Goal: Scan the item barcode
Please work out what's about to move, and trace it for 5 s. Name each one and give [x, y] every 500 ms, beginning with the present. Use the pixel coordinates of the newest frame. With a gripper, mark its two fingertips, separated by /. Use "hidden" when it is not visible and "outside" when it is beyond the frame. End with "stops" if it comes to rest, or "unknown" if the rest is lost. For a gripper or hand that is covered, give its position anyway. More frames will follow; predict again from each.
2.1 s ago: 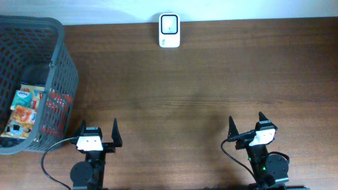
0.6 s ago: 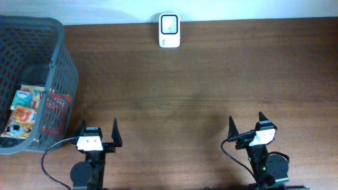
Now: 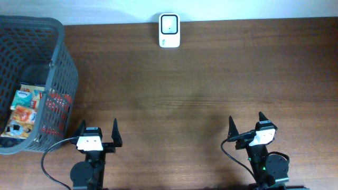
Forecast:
robot's left gripper: [86, 121]/[114, 120] [86, 121]/[114, 120] [92, 111]/[125, 121] [99, 108]/[131, 124] [112, 116]/[143, 144] [106, 110]/[139, 139] [117, 54]/[143, 86] [100, 45]/[129, 54] [74, 52]/[107, 48] [10, 54]/[41, 36] [17, 83]/[21, 80]

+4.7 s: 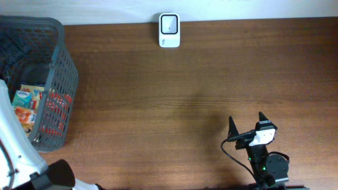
orange tissue pack: [24, 115] [24, 115] [28, 116] [32, 117] [38, 120] [32, 65] [153, 65] [168, 77] [179, 86] stops
teal tissue pack: [22, 100] [23, 103] [27, 103] [30, 104] hidden [32, 98] stops
red candy bag: [50, 112] [50, 112] [53, 112] [57, 112] stops
large yellow packet: [24, 112] [24, 112] [28, 113] [32, 114] stops
robot's left gripper: outside/[20, 44] [36, 98]/[36, 98] [49, 84]/[57, 76] [9, 114]/[28, 91] [38, 119]/[40, 117] [28, 59]/[29, 57] [152, 58]/[154, 58] [172, 85]/[192, 87] [46, 27]/[78, 14] [24, 91]/[42, 80] [33, 105]/[48, 96]

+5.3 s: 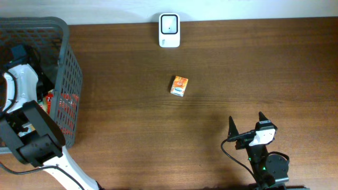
teal tissue pack: hidden [85, 76] [157, 58] [168, 84] [170, 88] stops
red candy bag: [58, 112] [58, 112] [58, 112] [58, 112] [58, 112] [58, 112] [58, 112] [57, 112] [48, 100] [67, 59] [137, 66]
robot's left gripper: [40, 100]/[40, 100] [31, 53]/[31, 53] [159, 61]/[159, 61] [171, 88]/[171, 88] [174, 70]/[180, 69] [96, 44]/[124, 34] [5, 87]/[32, 67] [47, 118]/[66, 103] [60, 114]/[61, 114] [38, 45]/[39, 45] [143, 62]/[145, 62]

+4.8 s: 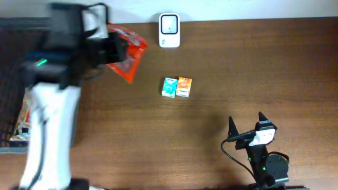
orange tissue pack: [184, 87] [184, 87] [195, 92] stops
teal tissue pack: [170, 88] [170, 88] [181, 90] stops
red candy bag: [127, 52] [152, 89] [161, 92] stops
large yellow packet: [33, 114] [33, 114] [33, 114] [33, 114] [33, 114] [34, 114] [34, 115] [60, 53] [121, 74] [128, 92] [126, 94]
robot's left gripper: [123, 44]/[124, 44] [151, 83]/[152, 82] [149, 77]/[169, 71] [17, 45]/[47, 30] [31, 110]/[54, 97] [40, 111]/[58, 100] [52, 106]/[52, 106] [49, 50]/[49, 50] [151, 69]/[151, 69] [135, 84]/[148, 77] [92, 59]/[92, 59]

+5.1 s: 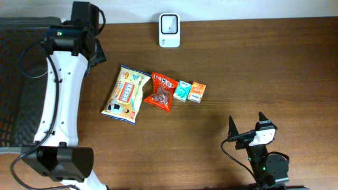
orange tissue pack: [196, 92] [196, 92] [196, 92] [196, 92] [196, 92] [194, 90] [190, 83] [187, 76] [188, 30] [175, 3] [169, 11]
robot's left gripper: [86, 62]/[86, 62] [104, 59]/[135, 50] [115, 61]/[144, 54] stops
robot's right gripper: [232, 117]/[259, 113] [232, 117]/[259, 113] [221, 121]/[246, 108] [224, 114]/[249, 101] [202, 76]/[219, 82] [200, 91]/[208, 98] [198, 92]/[198, 93] [196, 88]/[196, 88] [190, 37]/[191, 37] [181, 11]/[182, 11] [169, 22]/[169, 22]

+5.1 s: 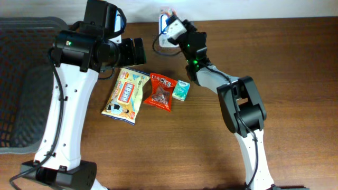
orange tissue pack: [168, 13] hidden hidden hidden hidden [335, 106] [335, 106] [335, 106] [335, 106] [335, 106] hidden
teal tissue pack: [181, 91] [181, 91] [181, 91] [181, 91] [183, 91] [185, 92] [196, 95] [199, 96] [201, 96] [190, 74] [214, 89]
robot's right gripper: [172, 13]/[172, 13] [301, 23]/[301, 23] outside [314, 52]/[332, 69] [186, 82]/[200, 83] [186, 96]/[194, 96] [193, 88]/[206, 84] [193, 95]/[198, 94] [194, 97]/[204, 93] [190, 76]/[191, 76] [234, 89]/[239, 96]

